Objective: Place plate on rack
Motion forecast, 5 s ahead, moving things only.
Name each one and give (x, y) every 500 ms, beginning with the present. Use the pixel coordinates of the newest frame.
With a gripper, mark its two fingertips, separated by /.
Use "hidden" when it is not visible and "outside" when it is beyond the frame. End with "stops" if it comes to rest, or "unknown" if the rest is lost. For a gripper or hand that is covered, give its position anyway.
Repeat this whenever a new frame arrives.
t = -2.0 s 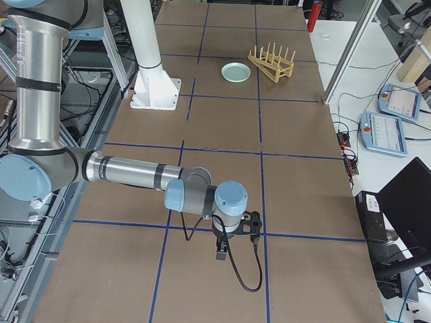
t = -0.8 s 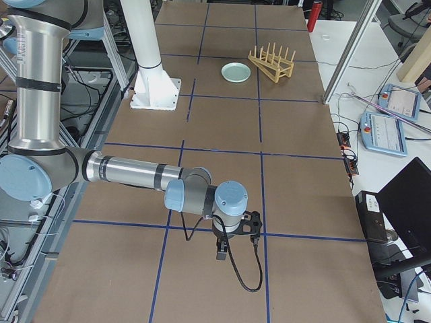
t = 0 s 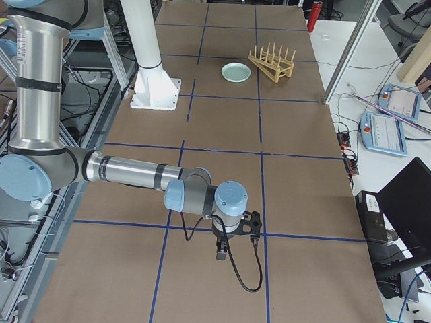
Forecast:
pale green plate: (236, 72) (236, 72) (236, 72) (236, 72) (236, 72) (236, 72) (236, 72) (240, 62) (246, 50) (262, 41) (279, 33)
robot's left gripper: (242, 6)/(242, 10) (238, 30)/(241, 34) (237, 58)/(240, 66) (237, 75)/(240, 84) (236, 80)/(239, 88) (237, 82)/(239, 87) (238, 84)/(238, 84) (241, 69)/(241, 69) (249, 53)/(249, 54) (270, 36)/(270, 35) (284, 23)/(284, 22)

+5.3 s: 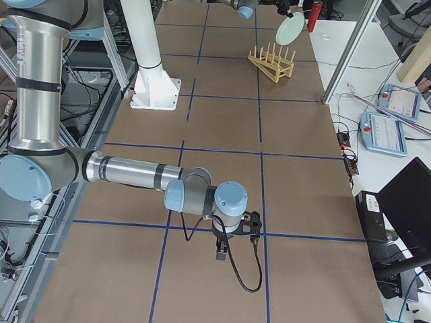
pale green plate: (290, 28) (290, 32) (289, 37) (285, 41) (283, 45) (282, 49) (283, 51) stops
robot's left gripper: (290, 22)/(290, 21) (292, 25)/(292, 25) (290, 30)/(290, 29) (285, 35)/(285, 35) (281, 39)/(281, 39) (281, 43)/(281, 43) (283, 44)/(283, 44) (282, 40)/(285, 34) (284, 26)/(289, 24) (273, 10)/(274, 15) outside

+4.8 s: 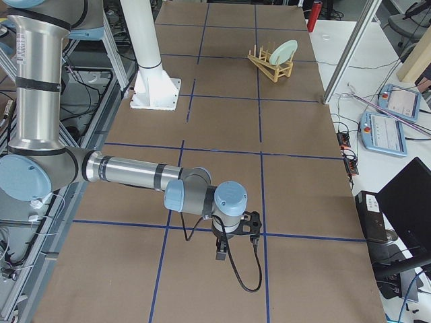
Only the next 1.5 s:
robot's left gripper: (265, 1)/(263, 7) outside outside outside

